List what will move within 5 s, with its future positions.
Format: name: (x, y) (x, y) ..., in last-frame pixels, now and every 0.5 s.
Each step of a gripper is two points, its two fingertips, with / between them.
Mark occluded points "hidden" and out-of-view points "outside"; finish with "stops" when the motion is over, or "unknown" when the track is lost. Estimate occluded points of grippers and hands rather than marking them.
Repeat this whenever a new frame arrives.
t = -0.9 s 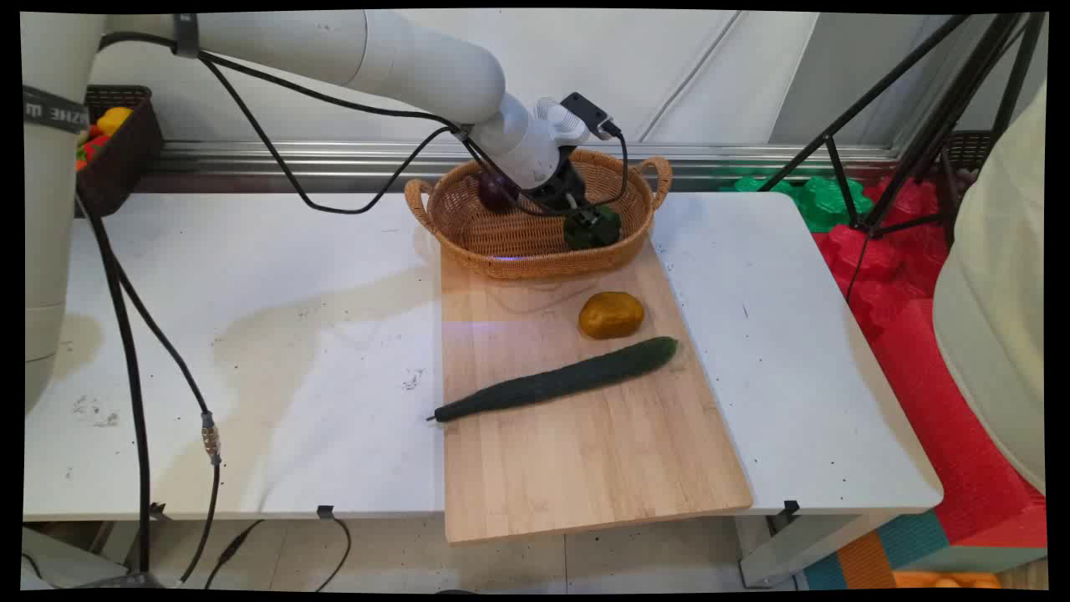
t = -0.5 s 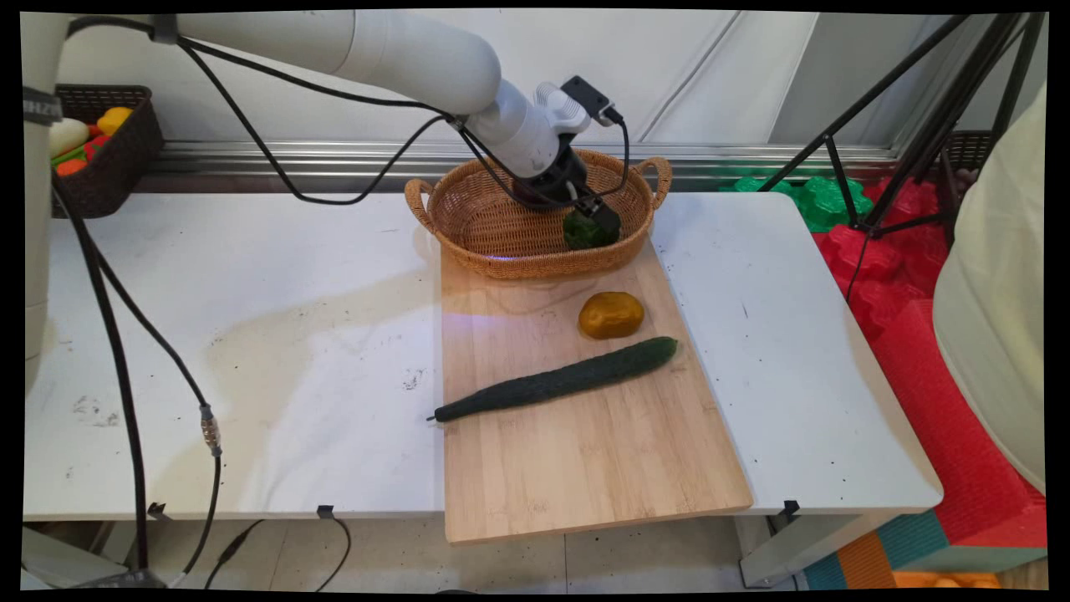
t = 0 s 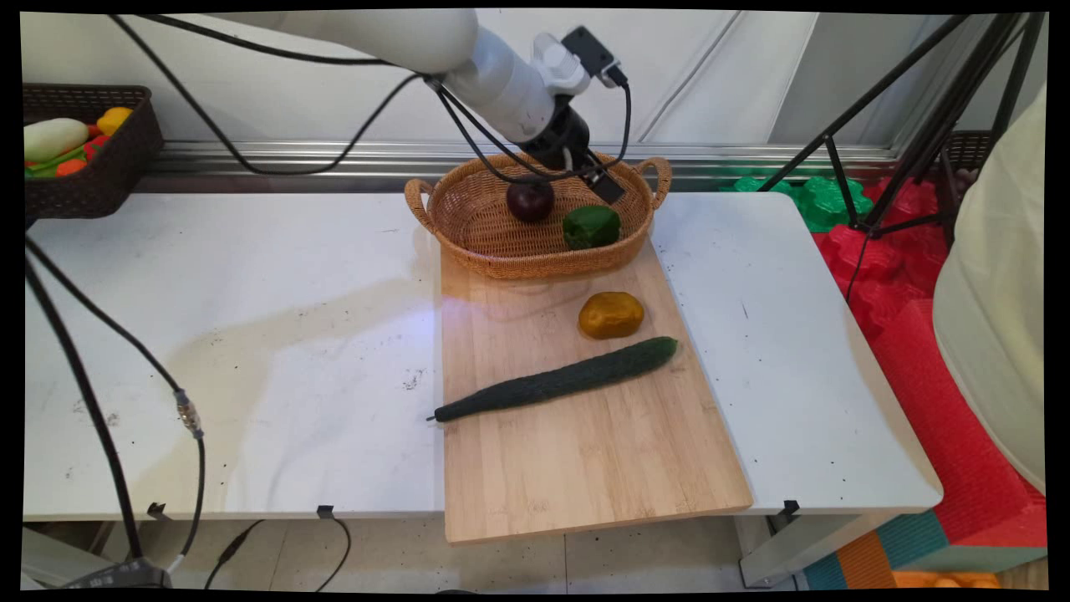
long dark green cucumber: (560, 380) (560, 380) (560, 380) (560, 380) (560, 380) (560, 380) (560, 380) (561, 380) (565, 380) (572, 316) (555, 207)
black robot gripper: (617, 197)/(595, 162) (586, 213)/(570, 168) (552, 235)/(540, 181) (499, 304)/(489, 235) (485, 359)/(480, 289) (495, 398)/(493, 329) (507, 417)/(503, 351) (517, 419)/(511, 366) (518, 408)/(515, 381) (524, 351)/(519, 325) (508, 252)/(500, 229)

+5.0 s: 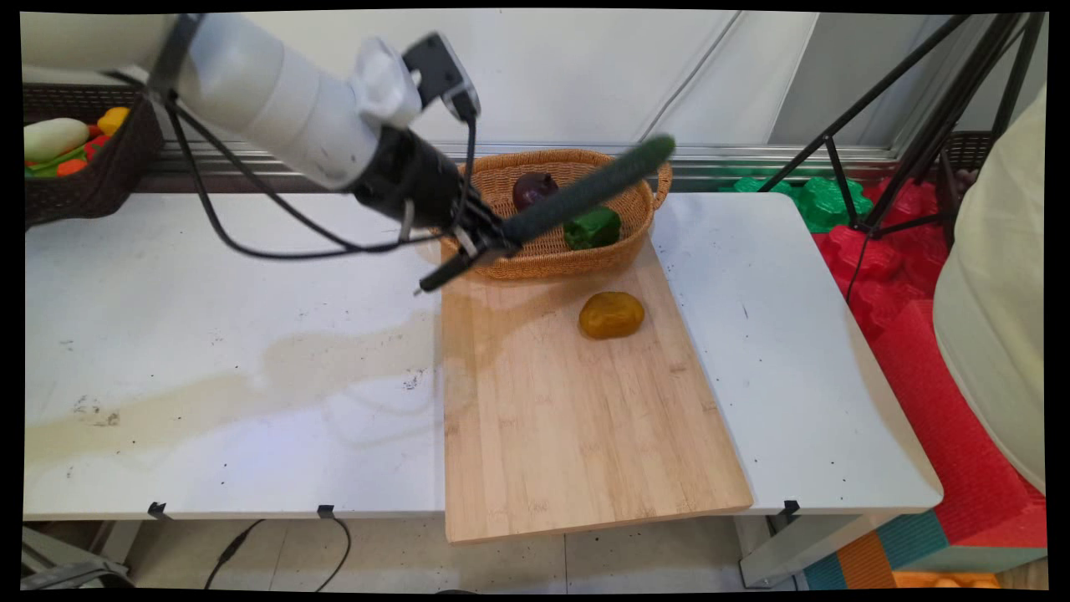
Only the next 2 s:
long dark green cucumber: (555, 207) (533, 172) (517, 161) (512, 188) (527, 224)
black robot gripper: (508, 252)/(500, 229) (495, 212)/(486, 190) (486, 195)/(478, 175) (486, 214)/(479, 193) (503, 232)/(495, 204)

